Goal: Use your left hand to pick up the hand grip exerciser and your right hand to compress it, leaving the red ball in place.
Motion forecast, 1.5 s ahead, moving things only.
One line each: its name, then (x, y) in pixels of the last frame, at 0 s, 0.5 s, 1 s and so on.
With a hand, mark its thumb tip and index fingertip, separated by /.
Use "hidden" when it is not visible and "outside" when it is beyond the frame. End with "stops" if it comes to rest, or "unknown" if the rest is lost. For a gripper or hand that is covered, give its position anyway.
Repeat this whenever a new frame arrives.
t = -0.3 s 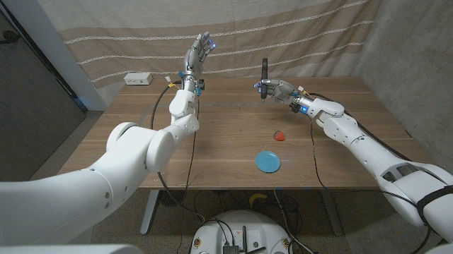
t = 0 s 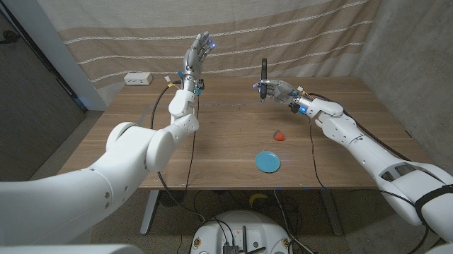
black hand grip exerciser: (264, 79) (263, 77) (268, 73) (272, 70)
left robot hand: (213, 46)/(207, 34) (211, 47)/(205, 34) (210, 51)/(203, 38) (208, 54)/(202, 41)
right robot hand: (261, 81)/(254, 86) (261, 79)/(254, 84) (264, 76)/(257, 79) (269, 73)/(262, 75)

